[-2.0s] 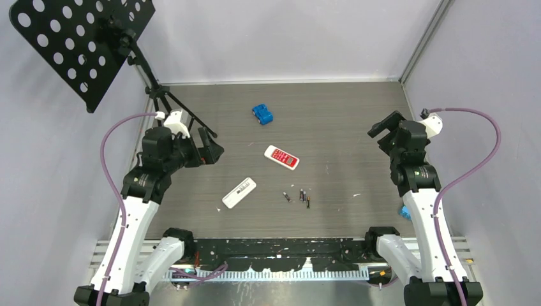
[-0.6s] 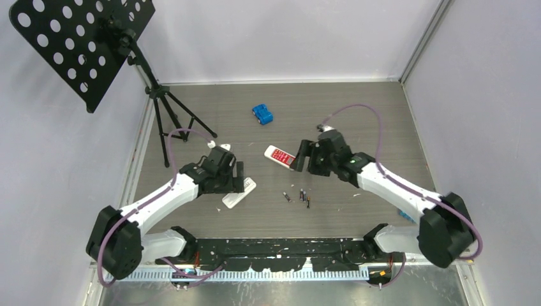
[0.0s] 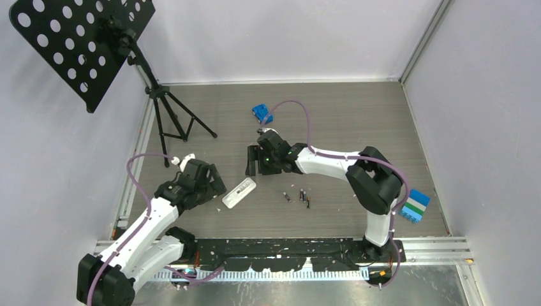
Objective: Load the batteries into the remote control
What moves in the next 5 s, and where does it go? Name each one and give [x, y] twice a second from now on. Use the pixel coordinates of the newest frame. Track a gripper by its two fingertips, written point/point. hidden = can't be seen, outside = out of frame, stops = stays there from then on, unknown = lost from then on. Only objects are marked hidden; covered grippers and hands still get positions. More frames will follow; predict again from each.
robot's left gripper: [202, 199]/[224, 188] [207, 202]/[228, 191] [213, 200]/[232, 190] [203, 194]/[223, 182] [201, 194]/[218, 179] [207, 193]/[223, 180] [220, 191]/[232, 178] [229, 187]/[232, 183] [231, 186]/[234, 181] [232, 182]/[234, 180] [237, 184]/[239, 182]
robot's right gripper: [247, 174]/[263, 172] [249, 179]/[254, 179] [253, 193]/[258, 192] [245, 189]/[259, 175] [244, 199]/[248, 181] [243, 197]/[244, 185] [242, 198]/[243, 185] [243, 194]/[245, 182] [245, 196]/[246, 184] [245, 192]/[252, 176] [257, 176]/[263, 178]

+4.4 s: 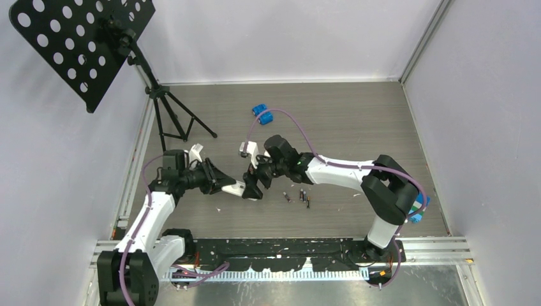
robot's right gripper: [243, 195]/[249, 178] [260, 173]/[265, 174] [251, 183]/[259, 187] [251, 183]/[258, 187] [254, 184]/[257, 185] [254, 185]/[256, 186] [250, 185]/[255, 187] [251, 186]/[257, 187] [249, 185]/[256, 188] [248, 184]/[255, 187] [248, 181]/[252, 184]

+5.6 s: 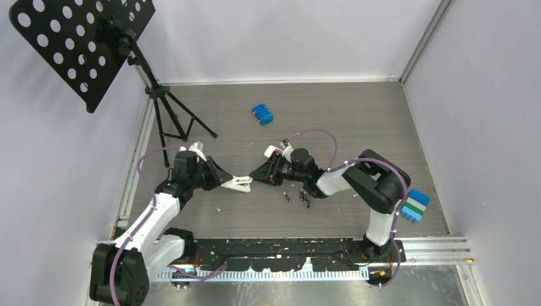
white remote control: [233, 183] [219, 183] [244, 195] [251, 199] [247, 182] [245, 170] [244, 169] stops
robot's left gripper: [227, 179]/[230, 177] [216, 176]/[220, 175] [241, 184]/[244, 185] [247, 189]/[248, 191] [248, 158]/[251, 159] [249, 155]/[249, 155] [248, 155]/[250, 157] [247, 154]/[250, 156] stops
robot's right gripper: [250, 175]/[253, 177] [263, 175]/[276, 177] [251, 196]/[257, 183] [253, 214]/[253, 210] [244, 191]/[245, 188] [241, 181]/[242, 178] [267, 168]/[277, 164] [280, 185]/[288, 182] [280, 191]/[288, 188] [283, 196]/[291, 192] [287, 190]/[289, 189]

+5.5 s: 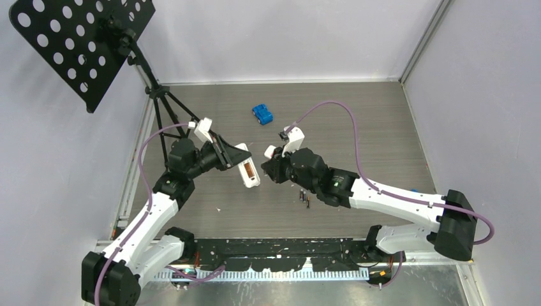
white remote control: [247, 165] [248, 166] [248, 168] [248, 166] [251, 157] [251, 147] [251, 147] [252, 148] [251, 148] [255, 153] [256, 155]
robot's left gripper: [247, 153]/[249, 152] [248, 156]/[251, 154] [249, 157]/[251, 155] [250, 157]/[252, 155] [250, 146]/[252, 143] [248, 136]/[250, 133] [248, 136]/[250, 133] [249, 137]/[251, 135] [248, 135]/[250, 133] [257, 140]/[259, 139] [261, 143]/[262, 142]
robot's right gripper: [264, 165]/[265, 164] [251, 165]/[252, 164] [248, 165]/[252, 162] [246, 172]/[262, 161] [261, 148]/[276, 155] [259, 142]/[266, 158] [251, 142]/[257, 159] [250, 141]/[254, 155] [251, 144]/[252, 153] [262, 143]/[263, 152] [253, 164]/[252, 164]

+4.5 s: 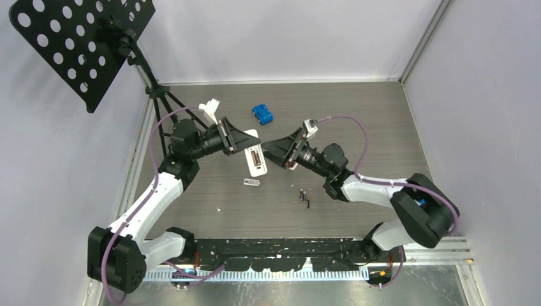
white remote control: [255, 153] [256, 155] [259, 153] [257, 155] [254, 160] [251, 165] stops
small dark battery: [258, 157] [258, 159] [260, 157] [259, 160] [256, 164] [254, 169] stops
small dark battery: [308, 203] [308, 203] [308, 203] [308, 203] [308, 203] [308, 203] [308, 202] [310, 200] [315, 193] [327, 180] [324, 175]
robot's left gripper: [258, 140]/[259, 139] [261, 143]/[262, 142] [257, 140]/[260, 138] [260, 141]/[261, 140] [256, 145]/[258, 144] [252, 153]/[255, 152] stops
robot's right gripper: [261, 145]/[262, 153] [252, 165]/[252, 165] [253, 166]/[255, 165] [251, 168]/[251, 167] [270, 157]/[279, 159] [306, 183]/[313, 184] [307, 195]/[313, 195] [308, 198]/[312, 198] [318, 185]/[320, 186] [332, 175]/[334, 177] [327, 162]/[343, 172]

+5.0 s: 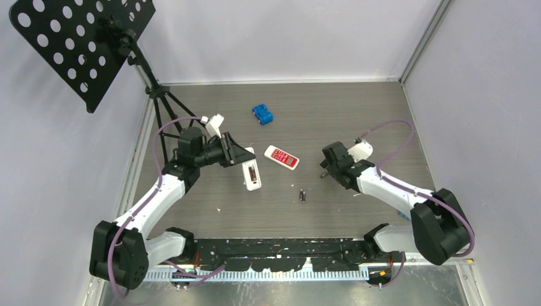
white remote control: [251, 168] [251, 168] [250, 168] [250, 168] [250, 170] [249, 171] [249, 171] [253, 169] [260, 164] [266, 160] [267, 160]
small dark battery: [254, 173] [254, 173] [253, 173] [253, 173] [252, 175] [252, 176] [251, 176] [256, 173] [264, 168] [269, 165] [270, 164]
robot's left gripper: [252, 156]/[254, 155] [251, 156]/[254, 155] [252, 155]/[254, 154] [251, 156]/[254, 155] [251, 157]/[253, 156] [250, 158]/[253, 157] [250, 159]/[253, 158] [250, 158]/[253, 158] [257, 153]/[259, 152] [266, 148]/[267, 146] [267, 148]/[268, 146]
robot's right gripper: [328, 163]/[342, 174] [327, 165]/[344, 159] [329, 180]/[341, 171] [327, 176]/[337, 167] [317, 168]/[326, 160] [315, 164]/[323, 159] [316, 169]/[324, 164] [321, 167]/[322, 166] [302, 158]/[304, 158] [271, 163]/[273, 163] [269, 163]/[271, 162]

